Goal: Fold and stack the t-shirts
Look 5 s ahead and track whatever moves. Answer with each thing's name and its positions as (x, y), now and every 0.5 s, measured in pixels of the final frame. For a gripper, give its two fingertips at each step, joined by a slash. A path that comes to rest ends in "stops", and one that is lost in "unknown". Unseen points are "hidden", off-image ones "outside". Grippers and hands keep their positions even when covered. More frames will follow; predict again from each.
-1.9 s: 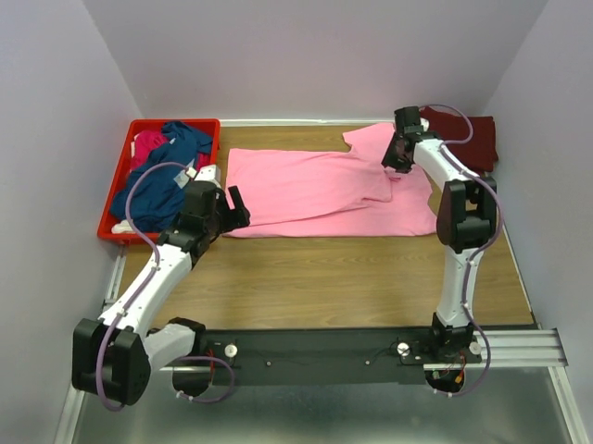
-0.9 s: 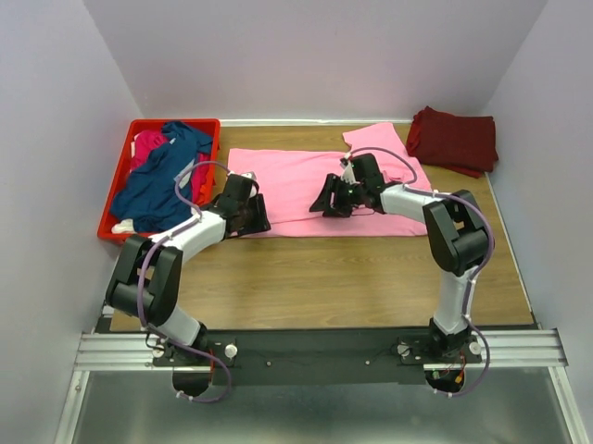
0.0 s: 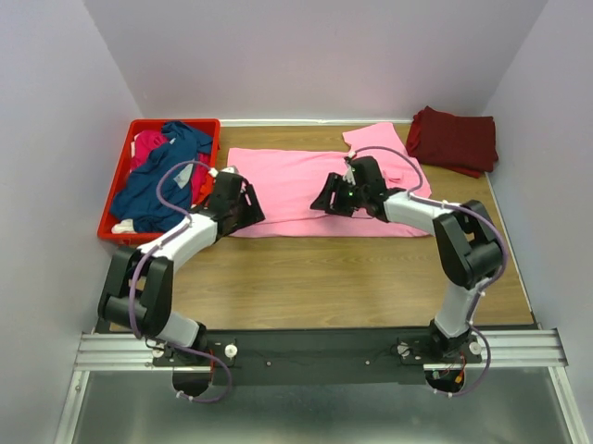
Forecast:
robot's left gripper: (243, 222)/(262, 215) (238, 226)/(257, 213) (241, 226)/(259, 210) (242, 224)/(259, 209) (247, 207)/(264, 191) (234, 177)/(251, 162) (228, 190)/(249, 178) (238, 206)/(260, 197) (249, 221)/(271, 215) stops
robot's right gripper: (311, 207)/(324, 211) (319, 208)/(334, 211) (321, 218)/(335, 221) (320, 218)/(335, 221) (321, 219)/(335, 222) (319, 216)/(333, 218) (308, 201)/(322, 204) (337, 184)/(351, 188) (372, 186)/(384, 195) (379, 191)/(389, 200) (380, 188)/(380, 188)

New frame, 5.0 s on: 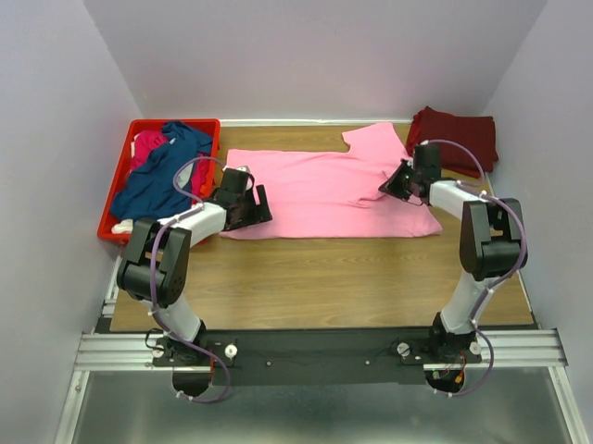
pink t-shirt: (333, 190) (331, 191) (331, 191) (331, 191) (331, 191) (331, 191) (332, 192) (334, 194) (337, 221) (337, 227) (336, 239)
robot's left gripper: (249, 223)/(271, 218) (248, 226)/(270, 221) (247, 228)/(270, 223) (243, 234)/(265, 227) (231, 239)/(253, 229) (221, 237)/(243, 226) (249, 216)/(274, 213) (256, 235)/(280, 237) (256, 269)/(281, 272) (272, 232)/(297, 234) (264, 245)/(289, 248)
robot's right gripper: (380, 188)/(380, 188) (364, 169)/(364, 169) (342, 169)/(348, 172) (406, 178)/(414, 186) (429, 226)/(432, 235) (442, 219)/(445, 228) (391, 199)/(401, 205) (393, 222)/(405, 228) (402, 251)/(416, 259) (390, 229)/(404, 234) (392, 246)/(406, 252)

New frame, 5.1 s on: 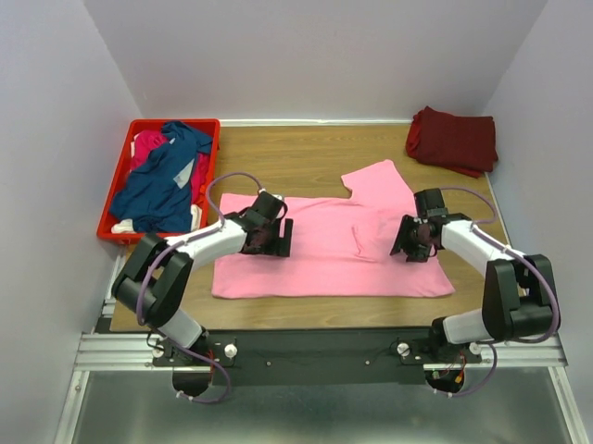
pink t-shirt: (335, 242) (333, 245) (332, 247) (332, 247) (337, 244) (345, 239) (346, 239) (346, 239) (346, 239) (345, 232) (346, 230)
robot's left gripper: (262, 251)/(287, 254) (249, 208)/(274, 206) (240, 199)/(266, 198) (237, 206)/(263, 205) (233, 205)/(259, 203) (234, 190)/(253, 188) (230, 190)/(242, 189) (233, 193)/(245, 192) (241, 192)/(241, 192) (238, 180)/(238, 180) (232, 183)/(232, 183)
robot's right gripper: (393, 252)/(407, 258) (407, 208)/(418, 212) (418, 200)/(425, 202) (412, 202)/(418, 204) (421, 202)/(421, 202) (434, 200)/(434, 200) (434, 200)/(434, 200) (434, 199)/(434, 199) (434, 199)/(434, 199) (432, 195)/(432, 195) (440, 184)/(440, 184)

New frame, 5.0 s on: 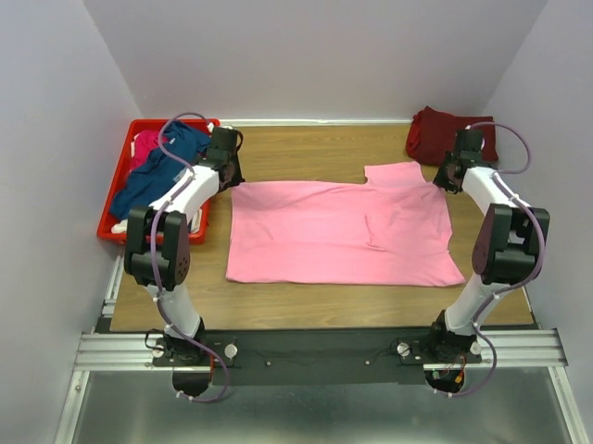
pink t-shirt: (346, 230) (347, 240) (347, 244) (347, 246) (347, 246) stops
robot's left gripper: (233, 182)/(233, 182) (228, 198)/(228, 198) (226, 212)/(226, 212) (230, 227)/(230, 227) (218, 219)/(239, 215) (224, 210)/(246, 206) (228, 214)/(249, 210) (233, 215)/(255, 212) (237, 211)/(259, 208) (248, 208)/(269, 207) (251, 215)/(272, 214)
robot's right gripper: (440, 185)/(440, 185) (446, 203)/(446, 203) (450, 217)/(450, 217) (447, 227)/(448, 228) (439, 192)/(451, 200) (394, 189)/(404, 192) (393, 192)/(393, 192) (398, 197)/(398, 197) (408, 227)/(408, 227) (410, 269)/(410, 269) (408, 251)/(422, 259)

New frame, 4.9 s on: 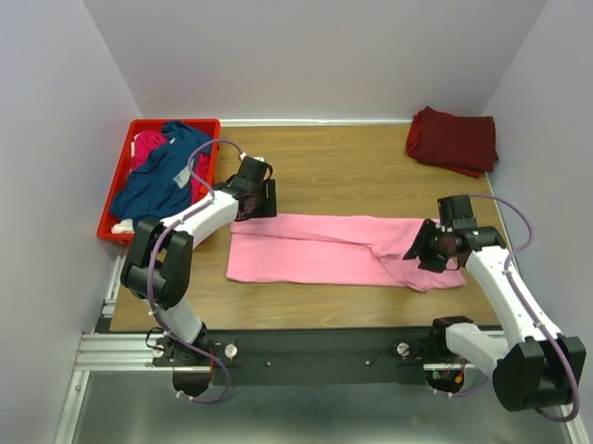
robot's left gripper: (251, 213)/(272, 213) (243, 224)/(264, 223) (240, 223)/(260, 222) (240, 222)/(260, 221) (240, 222)/(260, 221) (239, 222)/(259, 220) (240, 221)/(260, 219) (238, 221)/(260, 219) (234, 212)/(260, 209) (228, 213)/(256, 209) (229, 214)/(256, 209)
robot's right gripper: (406, 257)/(419, 265) (440, 223)/(450, 233) (446, 219)/(450, 225) (444, 227)/(448, 233) (444, 227)/(444, 227) (447, 219)/(447, 219) (451, 205)/(451, 205) (443, 199)/(450, 206) (361, 184)/(371, 187) (311, 216)/(321, 216) (305, 235)/(315, 234)

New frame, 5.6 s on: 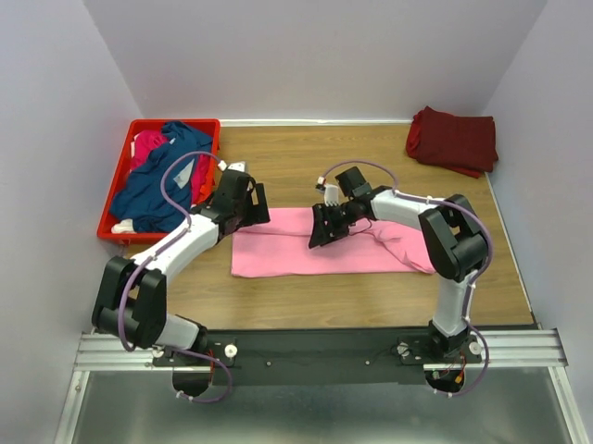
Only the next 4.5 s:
robot's left gripper: (239, 218)/(265, 214) (250, 212)/(275, 210) (251, 233)/(276, 233) (249, 242)/(274, 241) (248, 231)/(274, 228) (249, 220)/(276, 217) (254, 218)/(280, 217) stops
robot's right gripper: (309, 246)/(318, 244) (310, 229)/(320, 227) (326, 227)/(339, 225) (362, 228)/(376, 230) (386, 219)/(398, 222) (385, 249)/(390, 251) (387, 251)/(396, 255) (393, 247)/(402, 252) (392, 248)/(399, 252) (389, 249)/(389, 249)

